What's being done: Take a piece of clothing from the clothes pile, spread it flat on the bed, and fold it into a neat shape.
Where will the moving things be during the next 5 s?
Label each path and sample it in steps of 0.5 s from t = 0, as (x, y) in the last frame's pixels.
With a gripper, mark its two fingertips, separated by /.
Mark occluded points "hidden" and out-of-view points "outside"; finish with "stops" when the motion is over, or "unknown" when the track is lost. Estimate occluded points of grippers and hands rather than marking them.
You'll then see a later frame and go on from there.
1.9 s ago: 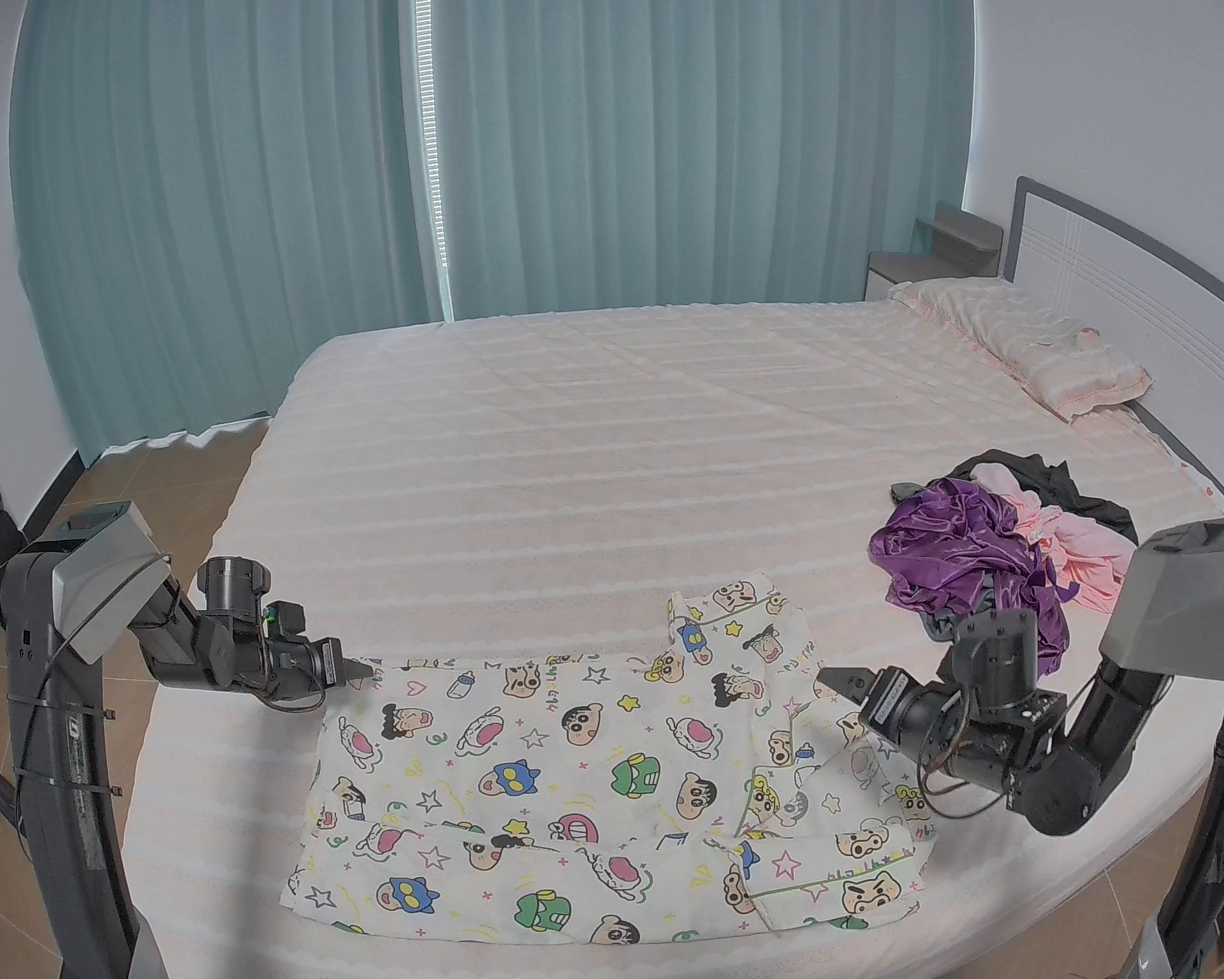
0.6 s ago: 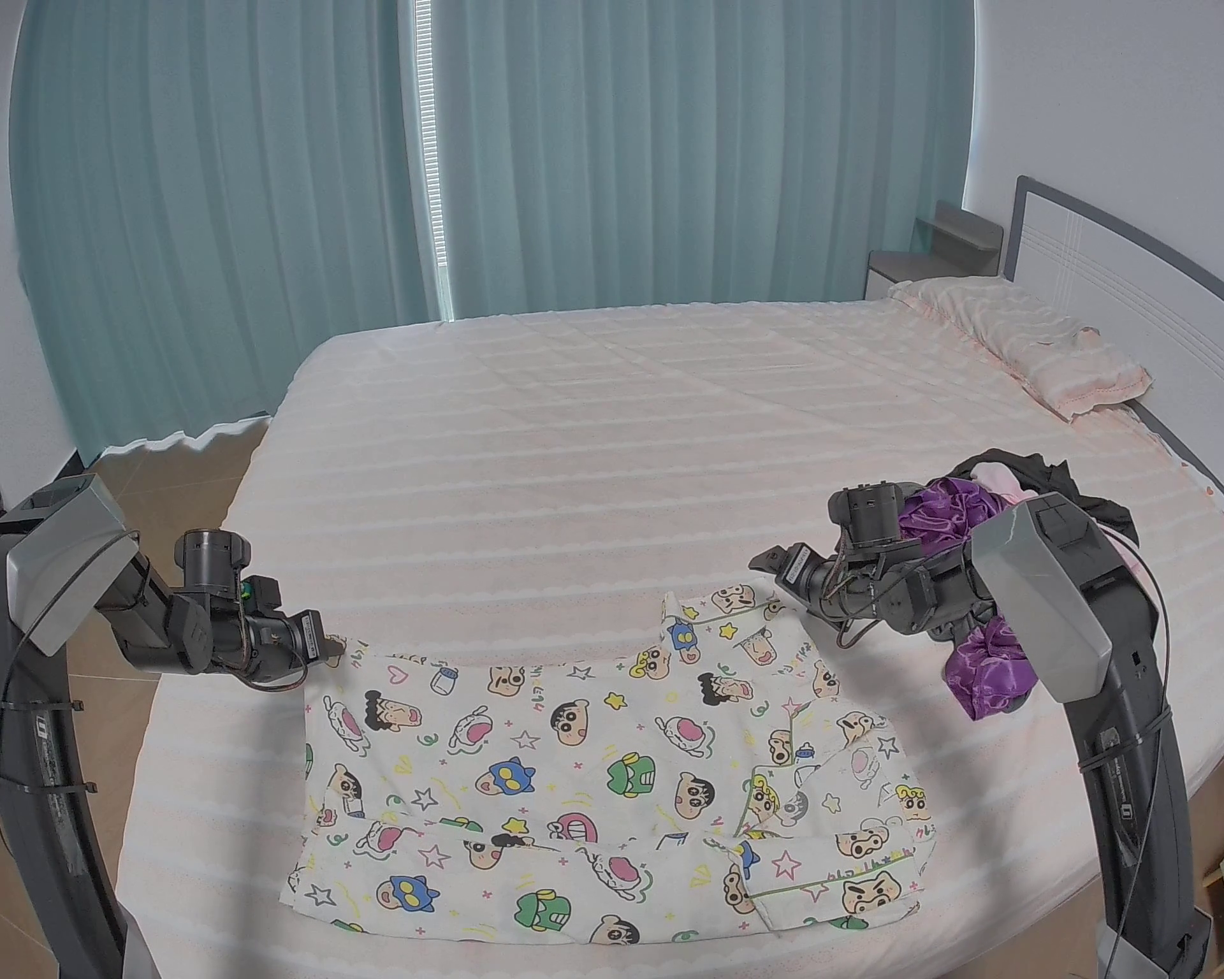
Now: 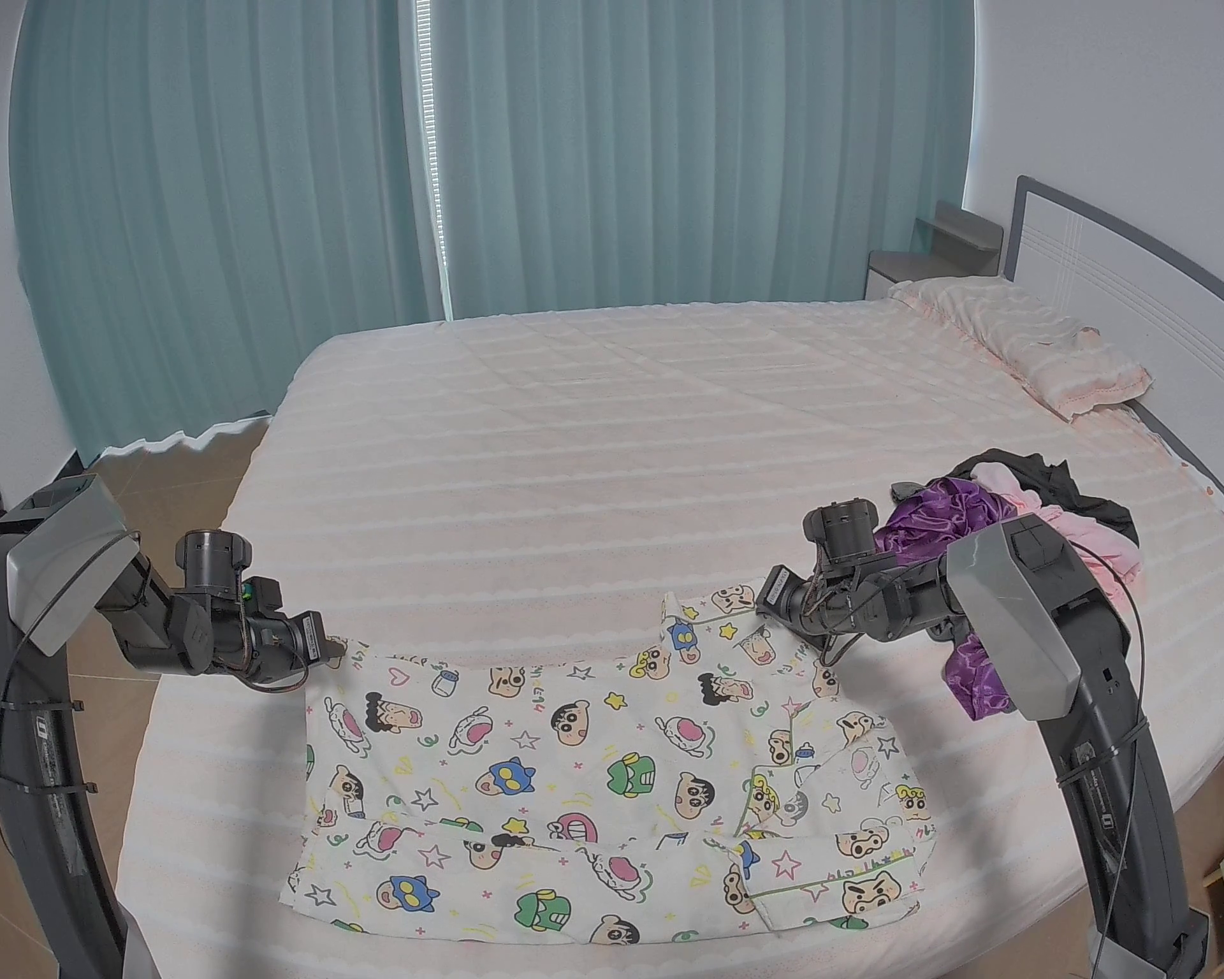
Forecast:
white cartoon-print pajama shirt: (614, 786) (614, 786) (614, 786) (614, 786) (614, 786) (611, 783) (608, 780) (608, 787) (608, 795) (608, 802) (608, 811)
robot's left gripper: (340, 652)/(342, 651) (337, 649)/(340, 648) (336, 648)/(339, 647) (336, 650)/(339, 649) (336, 649)/(339, 648) (328, 637)/(330, 636) (320, 637)/(323, 637) (311, 637)/(313, 636) (312, 655)/(315, 655) (306, 672)/(308, 671) (302, 700)/(305, 700)
robot's right gripper: (764, 610)/(768, 613) (781, 581)/(784, 584) (780, 586)/(800, 603) (740, 592)/(797, 630) (755, 613)/(758, 615) (767, 600)/(769, 602) (781, 593)/(783, 595) (790, 610)/(792, 611) (798, 626)/(800, 628) (831, 655)/(832, 657) (818, 668)/(843, 687)

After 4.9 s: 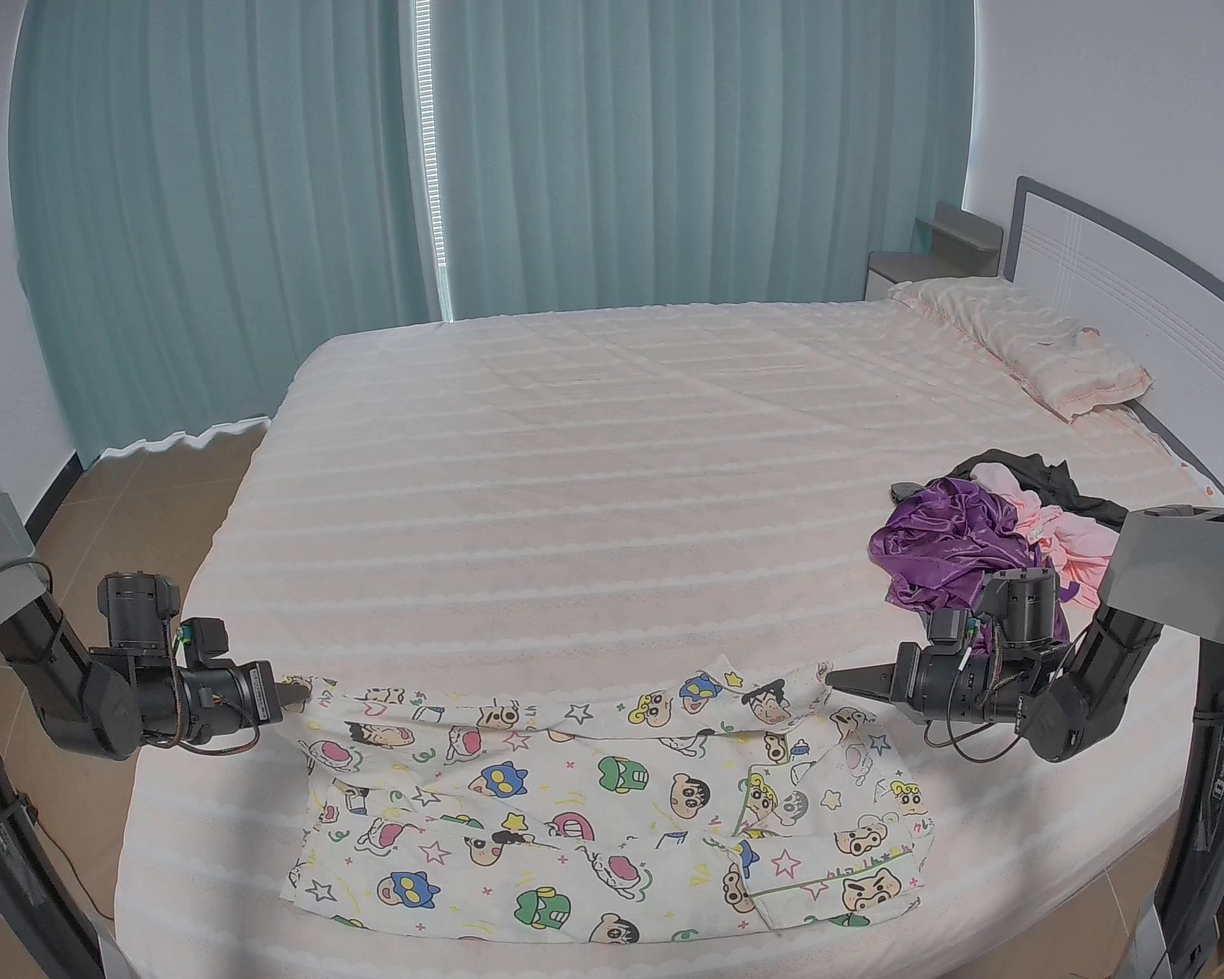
white cartoon-print pajama shirt: (608, 811) (608, 813) (608, 813) (608, 813) (608, 813) (608, 813) (607, 805) (606, 805) (606, 817) (609, 833) (610, 838)
robot's left gripper: (303, 695)/(305, 695) (302, 706)/(304, 705) (302, 706)/(304, 705) (302, 707)/(305, 706) (304, 705)/(306, 704) (304, 701)/(306, 701) (298, 664)/(301, 663) (299, 652)/(302, 651) (299, 679)/(302, 679) (309, 749)/(312, 750) (311, 788)/(342, 796)
robot's right gripper: (826, 675)/(838, 685) (798, 644)/(833, 668) (777, 656)/(816, 678) (764, 658)/(805, 683) (744, 666)/(797, 680) (780, 676)/(783, 676) (802, 661)/(804, 662) (818, 679)/(820, 680) (832, 740)/(834, 740) (848, 797)/(850, 797) (847, 817)/(861, 814)

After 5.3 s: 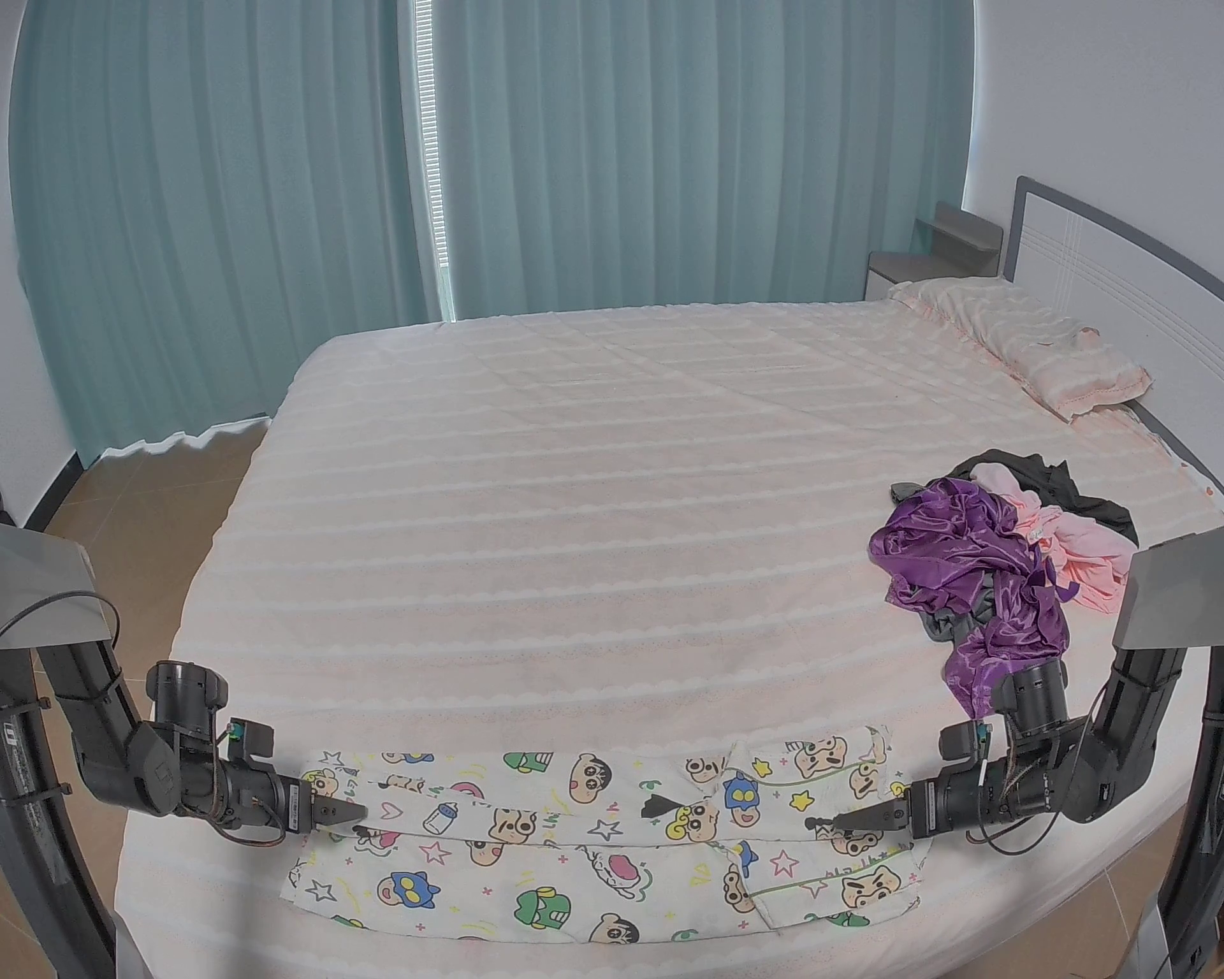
robot's left gripper: (292, 796)/(358, 809) (259, 772)/(304, 736) (254, 724)/(266, 647) (257, 731)/(268, 656) (259, 739)/(271, 665) (268, 751)/(287, 684) (273, 759)/(293, 693) stops
robot's right gripper: (841, 818)/(891, 809) (883, 734)/(928, 748) (771, 722)/(829, 749) (777, 749)/(839, 777) (778, 694)/(840, 725) (725, 697)/(796, 696) (696, 735)/(764, 724) (725, 725)/(728, 725) (695, 711)/(701, 710) (685, 710)/(764, 714) (763, 773)/(840, 788)

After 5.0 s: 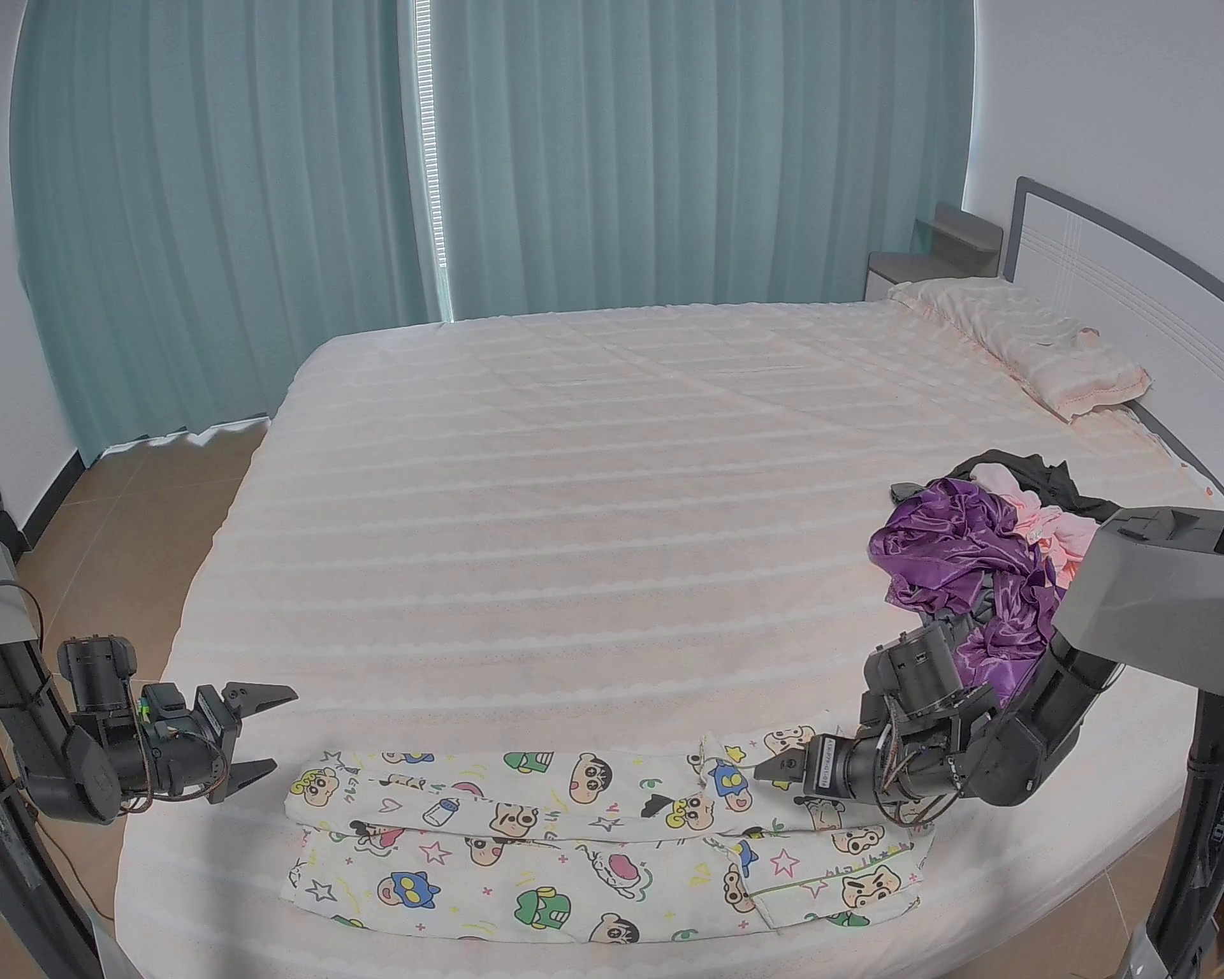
robot's left gripper: (274, 762)/(293, 697) (258, 759)/(296, 702) (280, 759)/(339, 732) (293, 789)/(347, 787) (300, 787)/(353, 782) (318, 779)/(320, 778) (313, 726)/(315, 726) (326, 667)/(328, 666) (322, 692)/(324, 692) (311, 754)/(318, 753) (272, 780)/(320, 771)
robot's right gripper: (763, 773)/(840, 788) (808, 738)/(875, 775) (876, 718)/(929, 760) (881, 736)/(933, 774) (880, 738)/(932, 777) (876, 744)/(929, 783) (868, 753)/(921, 790) (867, 756)/(920, 793) (866, 757)/(920, 794) stops

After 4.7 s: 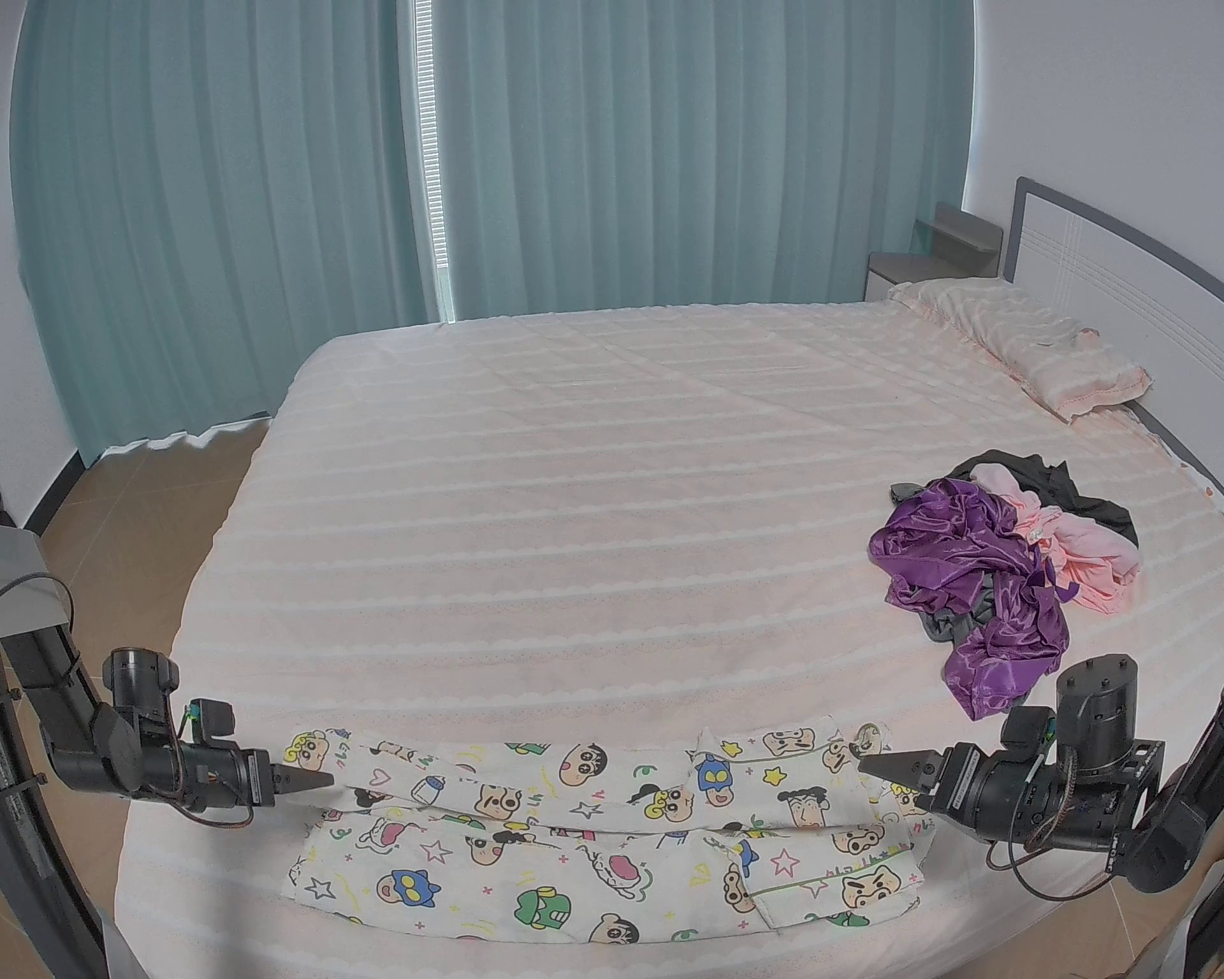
robot's left gripper: (291, 787)/(332, 785) (267, 737)/(312, 717) (312, 718)/(362, 700) (317, 731)/(368, 715) (327, 725)/(337, 723) (312, 715)/(315, 715) (296, 724)/(298, 723) (286, 727)/(288, 727) (283, 719)/(286, 718) (279, 689)/(282, 689) (287, 668)/(290, 668)
robot's right gripper: (865, 763)/(919, 799) (863, 766)/(918, 802) (862, 767)/(917, 802) (861, 769)/(916, 804) (860, 770)/(916, 805) (859, 772)/(915, 807) (865, 764)/(921, 800) (826, 754)/(884, 788) (835, 773)/(838, 775) (854, 738)/(856, 740) (855, 711)/(857, 714)

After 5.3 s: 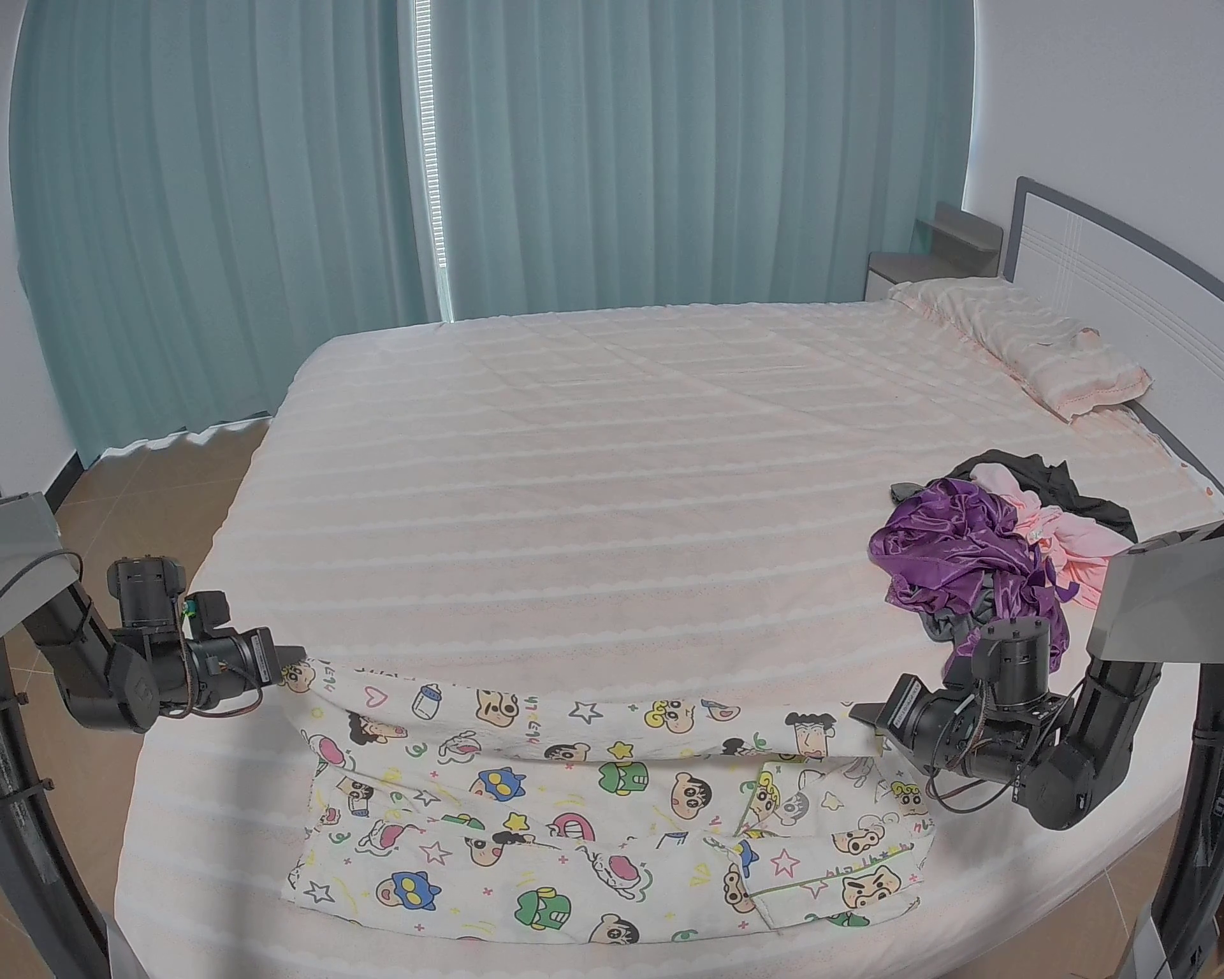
white cartoon-print pajama shirt: (606, 811) (606, 802) (606, 798) (607, 812) (608, 828) (608, 836) stops
robot's left gripper: (301, 650)/(304, 649) (307, 611)/(309, 610) (323, 613)/(326, 612) (292, 652)/(295, 651) (291, 708)/(293, 708) (295, 763)/(297, 763) (289, 800)/(322, 807) (251, 798)/(309, 803) (265, 768)/(321, 747) (308, 798)/(378, 791) (318, 818)/(384, 818)
robot's right gripper: (857, 708)/(859, 710) (860, 700)/(862, 703) (861, 696)/(863, 699) (874, 716)/(876, 719) (878, 744)/(881, 746) (878, 778)/(880, 780) (868, 801)/(886, 811) (881, 769)/(930, 802) (918, 719)/(956, 768) (930, 697)/(964, 750) (931, 695)/(965, 747)

